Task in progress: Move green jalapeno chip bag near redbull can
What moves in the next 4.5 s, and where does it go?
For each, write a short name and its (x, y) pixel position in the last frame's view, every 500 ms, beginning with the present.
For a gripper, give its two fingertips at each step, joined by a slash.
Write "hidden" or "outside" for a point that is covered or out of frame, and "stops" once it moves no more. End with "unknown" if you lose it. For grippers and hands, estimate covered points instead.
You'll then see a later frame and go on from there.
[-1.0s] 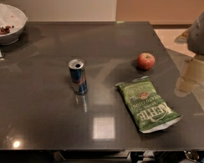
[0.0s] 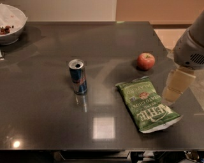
green jalapeno chip bag: (147, 105) (147, 105) (147, 105) (147, 105) (147, 106) (142, 101) (138, 97) (127, 93) (118, 92) (116, 92)
robot gripper: (166, 103)/(169, 56) (158, 111)/(163, 64) (150, 118)/(157, 73) (144, 122)/(152, 83) (143, 118)/(148, 96) (141, 110)/(144, 96) (138, 101)/(140, 95) (127, 97)/(129, 91) (119, 96)/(121, 90) (117, 97)/(119, 91)

